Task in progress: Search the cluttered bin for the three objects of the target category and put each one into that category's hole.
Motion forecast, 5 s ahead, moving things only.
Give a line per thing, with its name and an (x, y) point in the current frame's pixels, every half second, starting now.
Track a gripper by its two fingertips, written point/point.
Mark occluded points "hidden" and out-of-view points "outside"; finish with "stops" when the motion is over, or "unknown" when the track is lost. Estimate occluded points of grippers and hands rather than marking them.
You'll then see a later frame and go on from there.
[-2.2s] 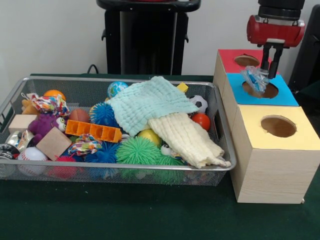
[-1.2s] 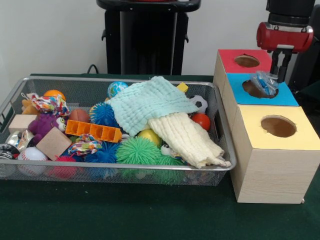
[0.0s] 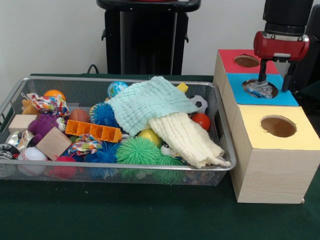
gripper: (279, 90)/(262, 88) (281, 88)/(263, 86) (279, 70)/(261, 69) (282, 60)/(264, 59) (269, 59)/(249, 57) (230, 58)/(209, 55) (212, 59)/(191, 56) (208, 68)/(189, 65) (198, 80)/(180, 78) (186, 86)/(169, 84) (184, 87)/(167, 85)

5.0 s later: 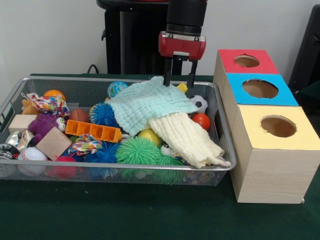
mint green cloth: (148, 104) (148, 104) (148, 104) (149, 103) (151, 100) (152, 100) (150, 101) (147, 101) (142, 100) (135, 95) (123, 86)
gripper: (184, 87)/(167, 85) (173, 87)/(156, 85) (169, 88)/(152, 87) (177, 93)/(161, 92) (178, 98)/(163, 97) (175, 101)/(160, 100) (173, 99)/(157, 98) (152, 86)/(144, 86) (144, 79)/(144, 79) (131, 66)/(131, 66) (107, 54)/(107, 54)

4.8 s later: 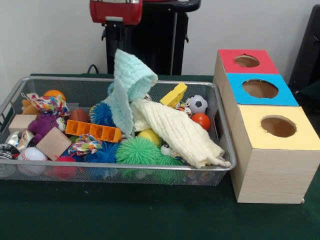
mint green cloth: (127, 89) (116, 82) (105, 78) (94, 74) (82, 74) (71, 75) (67, 92) (66, 109) stops
gripper: (117, 57)/(117, 57) (99, 50)/(99, 50) (95, 43)/(95, 43) (86, 35)/(86, 35) (71, 37)/(71, 37) (61, 39)/(61, 39) (48, 39)/(45, 39) (52, 38)/(30, 40) (62, 31)/(40, 32) (128, 20)/(107, 20) (159, 10)/(139, 11)

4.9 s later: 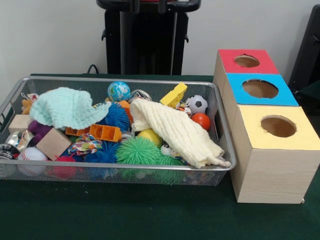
gripper: (157, 12)/(137, 12) (153, 12)/(133, 12) (149, 16)/(128, 17) (163, 19)/(142, 19) (185, 32)/(163, 32) (181, 61)/(158, 62) (164, 80)/(141, 80) (154, 82)/(132, 82) (151, 81)/(129, 81) (150, 86)/(128, 85) (151, 98)/(129, 97)

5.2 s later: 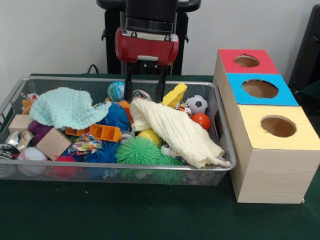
gripper: (151, 101)/(129, 100) (163, 101)/(141, 100) (172, 102)/(150, 101) (162, 115)/(141, 113) (155, 121)/(134, 120) (157, 119)/(136, 118) (156, 118)/(135, 116) (153, 117)/(132, 115) (162, 115)/(142, 114) (171, 113)/(151, 112) (174, 115)/(155, 114)

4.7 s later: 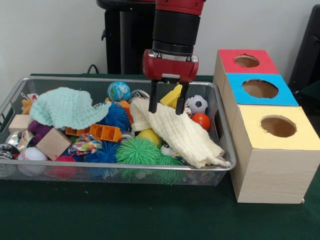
cream cloth: (177, 132) (177, 132) (177, 132) (176, 132) (175, 131) (167, 125) (152, 116) (112, 90) (105, 83) (99, 81) (85, 79)
gripper: (172, 113)/(153, 112) (174, 117)/(155, 116) (177, 125)/(160, 124) (175, 127)/(159, 126) (165, 127)/(165, 127) (164, 125)/(164, 125) (143, 97)/(143, 97) (102, 68)/(102, 68) (96, 58)/(96, 58) (95, 54)/(95, 54) (81, 53)/(81, 53)

